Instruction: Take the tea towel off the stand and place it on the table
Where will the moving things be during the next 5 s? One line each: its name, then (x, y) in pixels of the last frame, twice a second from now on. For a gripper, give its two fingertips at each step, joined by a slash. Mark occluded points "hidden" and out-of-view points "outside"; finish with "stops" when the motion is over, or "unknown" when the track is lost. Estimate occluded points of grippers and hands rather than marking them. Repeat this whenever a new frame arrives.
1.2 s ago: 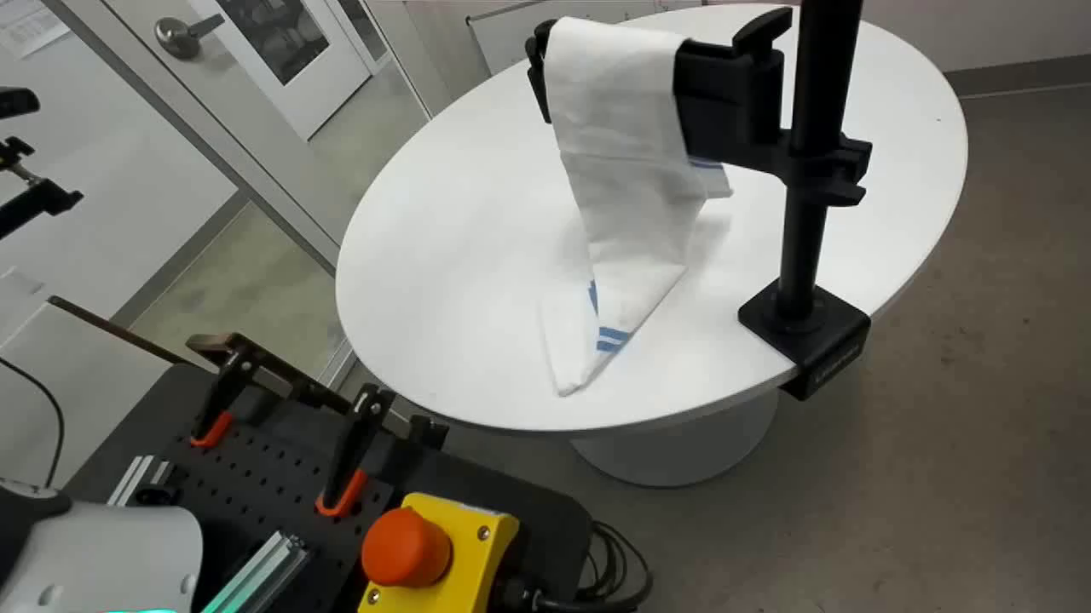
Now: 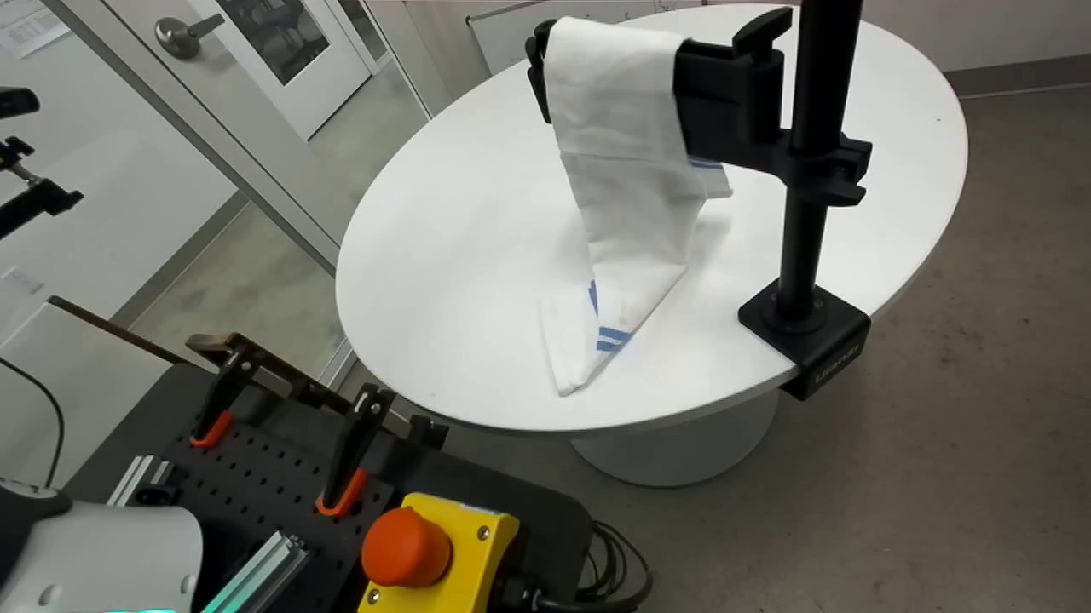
black two-finger gripper: outside outside outside outside outside outside outside (529, 15)/(612, 1) (544, 37)/(619, 24) (549, 52)/(619, 38) (559, 52)/(599, 41)

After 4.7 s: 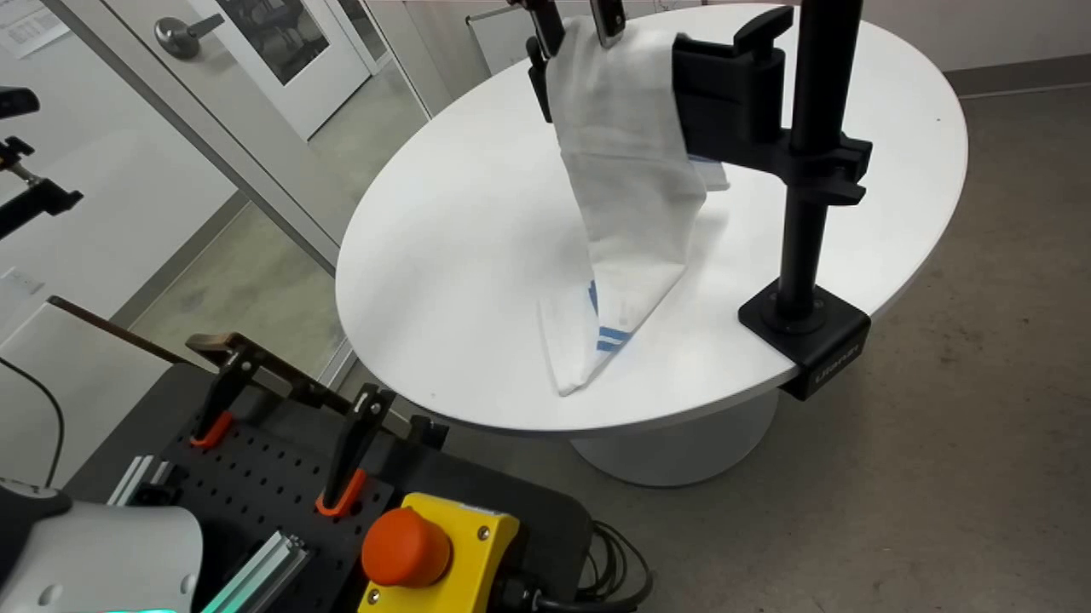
white tea towel with blue stripes: (624, 192) (620, 191) (604, 185) (553, 131) (501, 108) (408, 127) (396, 161) (414, 216) (437, 249) (469, 281) (493, 300)
black two-finger gripper: (554, 53)/(612, 41) (563, 51)/(588, 41) (551, 20)/(567, 12) outside outside outside outside (296, 91)/(316, 80) (332, 136)/(353, 128) (344, 159)/(384, 146) (336, 157)/(397, 136)

